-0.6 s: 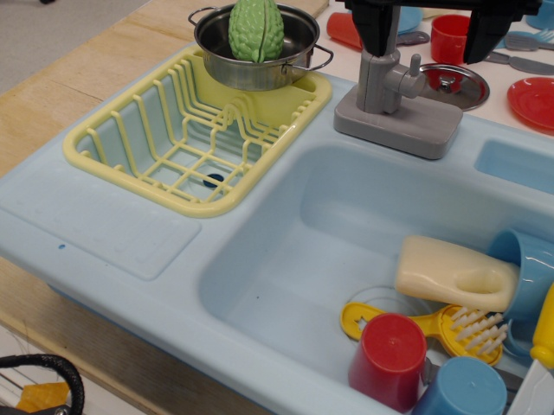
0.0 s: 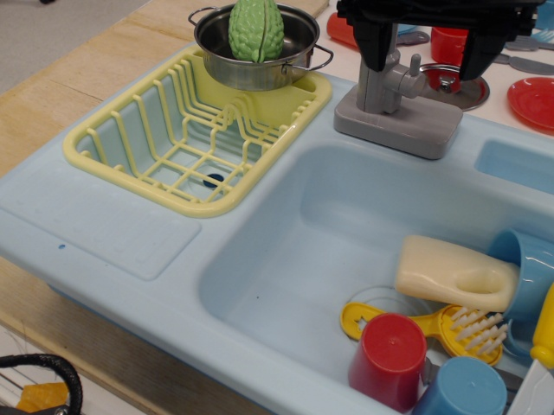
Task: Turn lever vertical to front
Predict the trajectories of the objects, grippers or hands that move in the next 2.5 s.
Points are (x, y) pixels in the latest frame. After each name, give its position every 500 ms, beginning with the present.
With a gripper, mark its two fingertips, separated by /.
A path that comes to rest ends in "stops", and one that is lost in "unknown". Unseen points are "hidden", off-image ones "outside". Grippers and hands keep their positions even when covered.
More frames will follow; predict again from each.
black robot gripper: (377, 70)/(467, 80) (373, 79)/(455, 88) (389, 79)/(448, 86) (403, 79)/(438, 85) (403, 83)/(419, 85) (394, 96)/(410, 98)

